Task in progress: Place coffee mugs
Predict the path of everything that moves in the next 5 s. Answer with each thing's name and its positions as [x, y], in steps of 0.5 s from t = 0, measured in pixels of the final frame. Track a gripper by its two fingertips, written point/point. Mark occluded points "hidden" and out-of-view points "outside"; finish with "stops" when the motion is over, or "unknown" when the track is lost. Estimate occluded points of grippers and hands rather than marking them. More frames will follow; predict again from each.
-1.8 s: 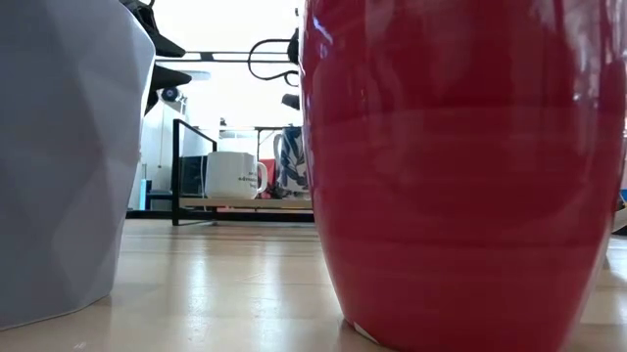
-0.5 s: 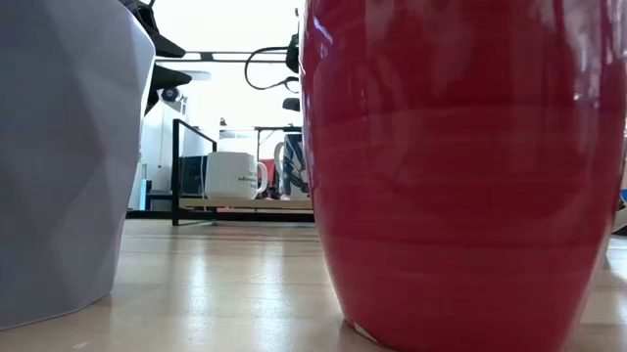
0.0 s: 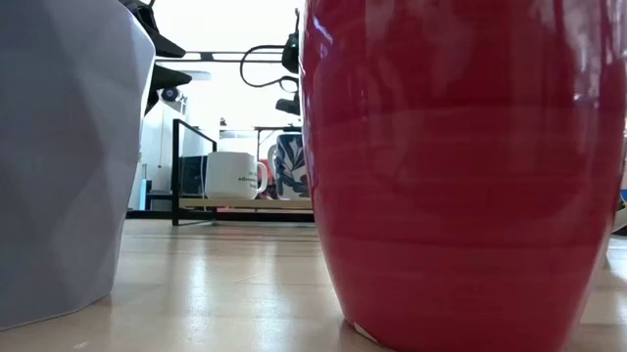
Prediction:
right gripper: [312, 159]/[326, 159] [310, 152]/[327, 152] [308, 141]/[328, 141] [313, 115]/[331, 115] [309, 104]/[327, 104] [304, 135]/[321, 135] [304, 145]/[319, 145] [302, 154]/[316, 154] [299, 157]/[313, 157] [297, 158]/[312, 158] [290, 156]/[310, 157]

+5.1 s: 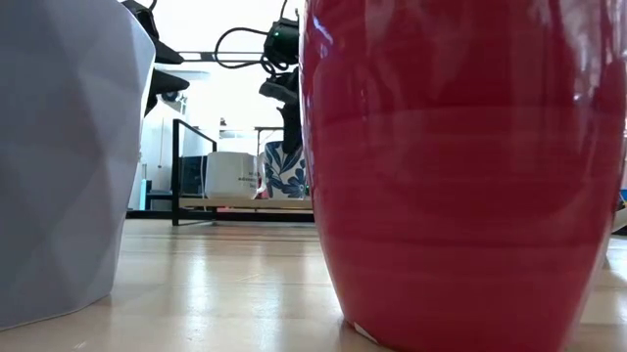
right gripper: [288, 155]/[310, 156] [287, 173]/[311, 174] [286, 174]/[310, 175] [285, 174]/[310, 176] [283, 174]/[308, 176] [281, 175]/[307, 177] [280, 175]/[306, 177] outside outside outside outside

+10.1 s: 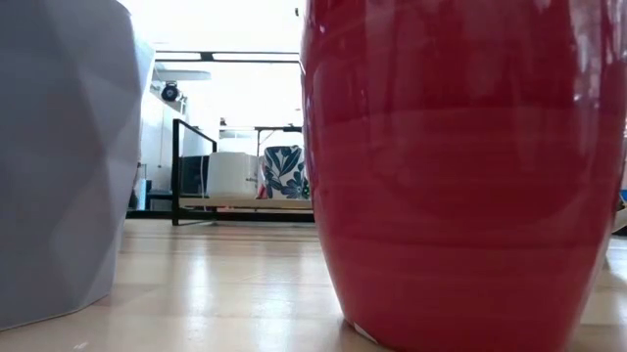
blue floral mug: hidden hidden hidden hidden hidden [186, 39] [210, 63] [230, 108] [237, 145] [246, 159] [249, 161]
left gripper: outside outside outside outside outside [178, 18]/[190, 16] [202, 45]/[213, 43] [222, 95]/[232, 94] [227, 134]/[237, 134] [233, 150]/[243, 151] [238, 154]/[248, 154]

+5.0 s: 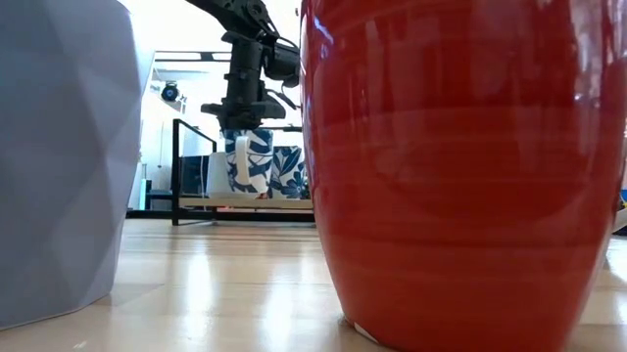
blue floral mug: [249, 161] [252, 161] [255, 161] [257, 160] [258, 162] [259, 165] stops
left gripper: [238, 154]/[248, 154] [242, 154]/[252, 154] [245, 154]/[255, 154] [246, 153]/[256, 153] [246, 154]/[256, 154] [246, 156]/[257, 156] [243, 157]/[262, 157] [241, 157]/[263, 157] [249, 145]/[268, 144] [259, 131]/[275, 129] [266, 119]/[281, 117]

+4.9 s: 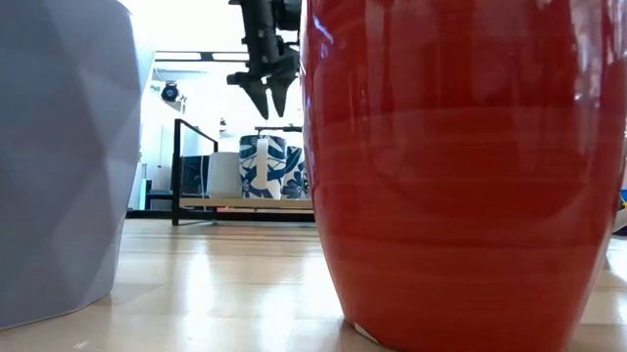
left gripper: [266, 119]/[281, 117] outside outside outside outside outside [136, 12]/[123, 30] [142, 16]/[129, 34] [149, 21]/[134, 39] [155, 24]/[139, 42] [156, 24]/[140, 42]
right gripper: outside outside outside outside outside outside [298, 136]/[313, 141] [295, 144]/[309, 148] [292, 151]/[305, 154] [287, 154]/[298, 157] [276, 146]/[285, 149]

